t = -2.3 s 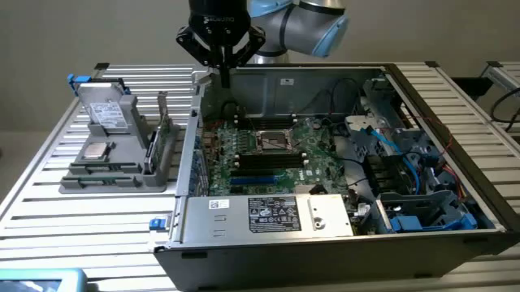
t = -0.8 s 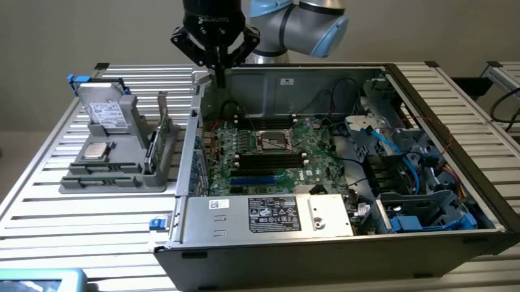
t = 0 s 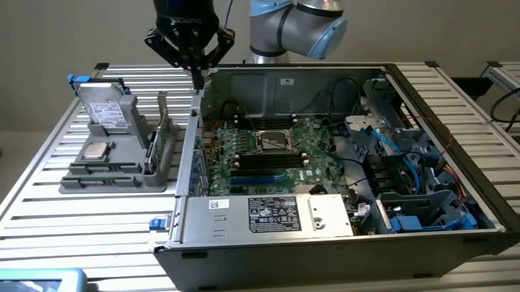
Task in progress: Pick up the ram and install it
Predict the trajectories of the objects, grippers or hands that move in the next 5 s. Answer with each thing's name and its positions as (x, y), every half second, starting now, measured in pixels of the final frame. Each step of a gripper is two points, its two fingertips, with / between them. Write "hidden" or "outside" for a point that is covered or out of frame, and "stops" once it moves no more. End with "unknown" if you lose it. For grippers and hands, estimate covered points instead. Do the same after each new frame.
gripper: (200, 86)/(200, 86) (186, 88)/(186, 88) (173, 92)/(173, 92) (160, 96)/(160, 96) (147, 100)/(147, 100) (134, 101)/(134, 101) (121, 103)/(120, 103) (107, 105)/(107, 105) (95, 107)/(94, 107) stops

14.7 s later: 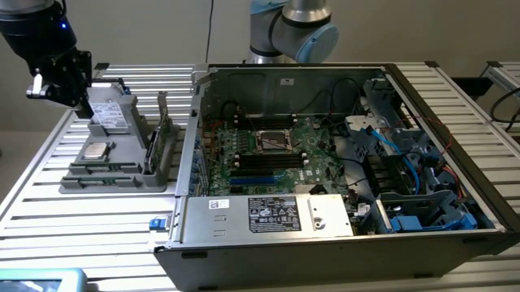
gripper: (87, 116)/(87, 117) (87, 117)/(86, 118) (89, 115)/(83, 123) (88, 117)/(81, 127) (87, 119)/(80, 130) (85, 122)/(79, 133) (84, 125)/(78, 136) (85, 129)/(80, 139) (87, 132)/(82, 143) (89, 136)/(84, 147) (91, 139)/(86, 150)

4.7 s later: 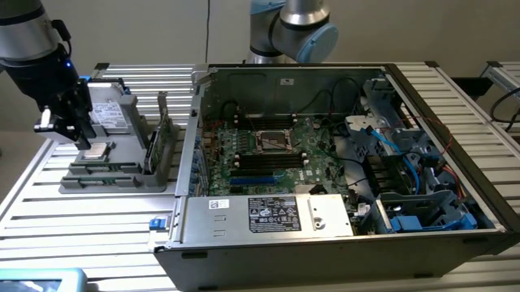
gripper: (90, 137)/(85, 148) (91, 141)/(86, 151) (93, 144)/(88, 155) (95, 148)/(90, 158) (96, 152)/(92, 163) (96, 157)/(92, 168) (100, 161)/(95, 172) (103, 164)/(98, 175) (104, 167)/(100, 178) (106, 170)/(101, 181) (107, 172)/(103, 183)

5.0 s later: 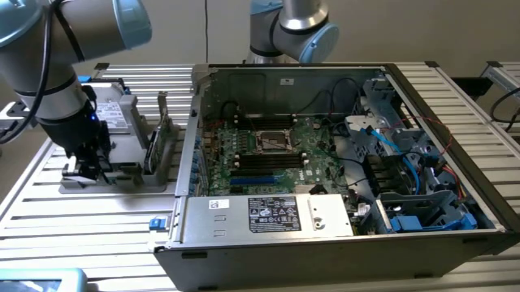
green RAM stick: (99, 182) (99, 182) (99, 182) (99, 182) (99, 180) (96, 176) (92, 170) (87, 163) (84, 156) (82, 148) (80, 144)
gripper: (107, 172)/(103, 183) (108, 173)/(103, 184) (108, 174)/(104, 185) (109, 175)/(104, 186) (107, 178)/(106, 183) (103, 174)/(103, 176) (100, 169)/(100, 170) (97, 163)/(97, 164) (93, 156)/(92, 157) (92, 149)/(91, 151) (92, 140)/(92, 141)

